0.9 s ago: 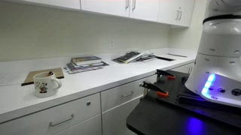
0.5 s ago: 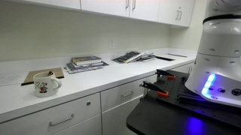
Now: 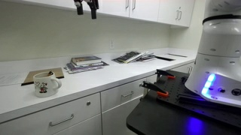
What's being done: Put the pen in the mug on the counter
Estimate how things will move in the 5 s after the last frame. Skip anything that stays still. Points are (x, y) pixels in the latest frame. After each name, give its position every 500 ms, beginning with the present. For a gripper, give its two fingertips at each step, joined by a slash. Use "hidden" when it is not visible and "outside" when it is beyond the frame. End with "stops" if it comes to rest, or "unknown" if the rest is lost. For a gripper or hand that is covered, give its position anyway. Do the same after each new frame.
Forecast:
gripper: (93, 19)/(80, 14) (85, 39)/(80, 41) (76, 43)/(78, 47) (74, 43)/(76, 47) (68, 48)/(71, 52) (58, 63)/(61, 65) (45, 66)/(48, 70) (47, 69)/(49, 71) (48, 74)/(50, 75) (44, 74)/(46, 76) (46, 75)/(48, 76)

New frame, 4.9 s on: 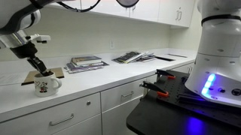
orange and black pen: (44, 81) (44, 81) (42, 72) (39, 63) (39, 56) (51, 62) (63, 68) (75, 72) (86, 71) (93, 74) (99, 73)
white cartoon mug: (46, 85) (45, 85) (40, 85) (36, 86) (32, 87) stops
gripper: (45, 75)/(47, 76) (48, 76)/(49, 76) (41, 71)/(42, 71) (37, 57)/(38, 58) (44, 49)/(45, 50) (60, 57)/(60, 58) (68, 65)/(68, 65) (80, 68)/(81, 69) (90, 67)/(91, 67) (96, 70)/(97, 70) (101, 70)/(102, 69)

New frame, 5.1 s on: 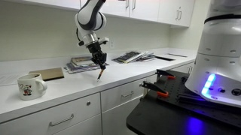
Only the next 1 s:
gripper: (103, 69)/(104, 69) (103, 68)/(104, 68) (99, 65)/(103, 64)

